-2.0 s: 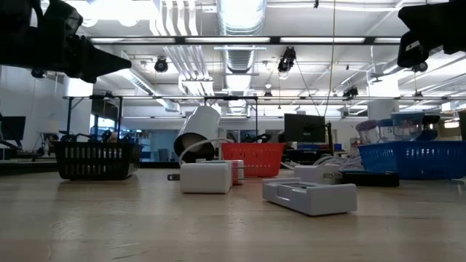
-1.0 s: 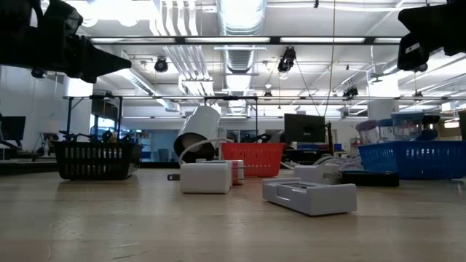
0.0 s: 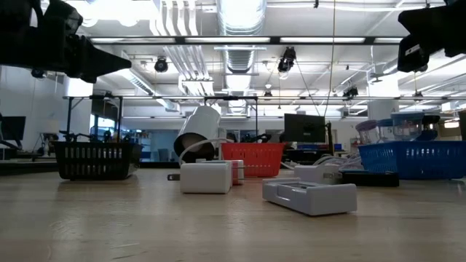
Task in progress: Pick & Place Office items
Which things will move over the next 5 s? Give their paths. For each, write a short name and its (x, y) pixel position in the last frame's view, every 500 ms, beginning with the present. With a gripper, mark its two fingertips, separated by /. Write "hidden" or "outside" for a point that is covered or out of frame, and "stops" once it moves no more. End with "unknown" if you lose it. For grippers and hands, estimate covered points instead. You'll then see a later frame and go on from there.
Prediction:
robot's left gripper: (130, 63)/(130, 63) (130, 63)/(130, 63) (130, 43)/(130, 43) (131, 33)/(131, 33) (130, 27)/(130, 27) (131, 31)/(131, 31) (130, 28)/(130, 28) (131, 32)/(131, 32) stops
robot's right gripper: (402, 17)/(401, 17) (401, 17)/(401, 17) (400, 18)/(400, 18) (388, 30)/(388, 30) (359, 23)/(359, 23) (361, 63)/(361, 63) (368, 89)/(367, 93) (373, 139)/(369, 136) (379, 167)/(368, 160) (382, 181)/(372, 174) (385, 191)/(375, 186)

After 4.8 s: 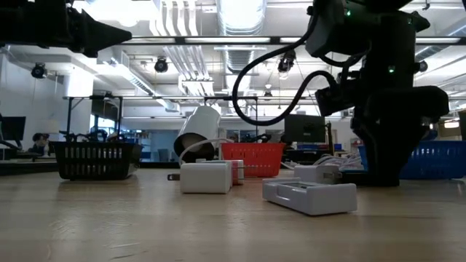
flat black rectangular device: (369, 178) (369, 178) (360, 156) (362, 104) (363, 53) (365, 1) (371, 3) (376, 4) (382, 5) stops
robot's right gripper: (384, 190)/(374, 184) (389, 192)/(381, 189) (375, 163)/(369, 166) (304, 40)/(298, 53) outside outside/(358, 6) (385, 2)/(372, 14) outside/(376, 10) stops

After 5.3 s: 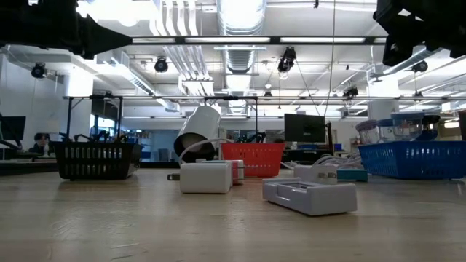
flat black rectangular device: (382, 6) (360, 9) (317, 48) (273, 86) (249, 125) (251, 146) hidden hidden hidden hidden hidden
robot's right gripper: outside/(377, 12) (362, 12)/(355, 23) (319, 33)/(321, 38) (274, 94)/(275, 96) (257, 131)/(257, 131) (260, 150)/(259, 149) (258, 158)/(257, 156) (260, 162)/(258, 160) (253, 109)/(253, 111) (266, 0)/(265, 7) outside

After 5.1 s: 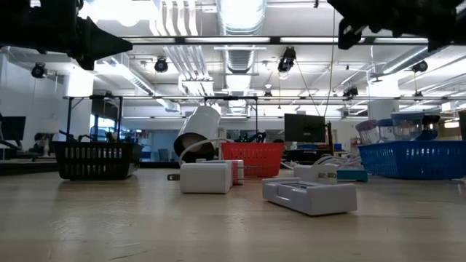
robot's left gripper: (132, 45)/(132, 45) (132, 45)/(132, 45) (132, 45)/(132, 45) (134, 45)/(134, 45) (135, 47)/(135, 47) (137, 50)/(137, 50) (170, 60)/(170, 60) (214, 104)/(213, 100) (222, 123)/(219, 109) (213, 147)/(205, 144) (203, 155)/(195, 150)
robot's right gripper: outside (344, 15)/(344, 15) (351, 35)/(351, 35) (347, 45)/(347, 45) (353, 33)/(353, 33) (355, 24)/(355, 24) (350, 28)/(350, 28) (350, 26)/(350, 26) (352, 21)/(352, 21) (351, 23)/(351, 23) (353, 19)/(353, 19)

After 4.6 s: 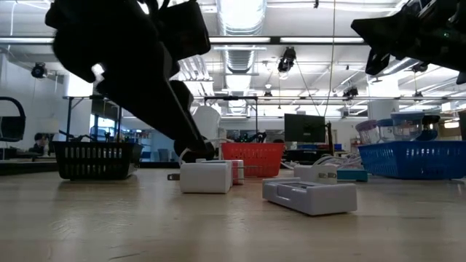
white wall charger: (205, 178) (205, 178) (205, 178) (205, 178) (205, 178) (196, 154) (170, 95) (144, 36) (130, 22) (124, 38) (118, 54)
robot's left gripper: (208, 151)/(197, 146) (198, 159)/(191, 154) (198, 160)/(192, 157) (201, 185)/(197, 192) (206, 181)/(205, 186) (201, 182)/(196, 184) (199, 30)/(193, 14) outside (120, 26)/(114, 15) (118, 68)/(113, 61) (119, 70)/(113, 62)

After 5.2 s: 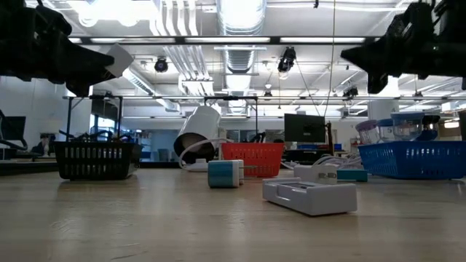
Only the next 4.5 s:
white wall charger: (116, 60) (113, 71) (110, 81) (106, 95) (102, 122) (98, 140) (97, 142) (97, 143) hidden hidden
robot's left gripper: (119, 70)/(113, 62) (118, 70)/(113, 62) (114, 87)/(109, 78) (105, 101)/(104, 95) (100, 126)/(101, 125) (94, 141)/(95, 142) (93, 143)/(94, 144) (92, 144)/(92, 145) (101, 139)/(103, 141) (150, 41)/(141, 25)
robot's right gripper: (341, 52)/(341, 52) (342, 67)/(342, 67) (348, 59)/(348, 59) stops

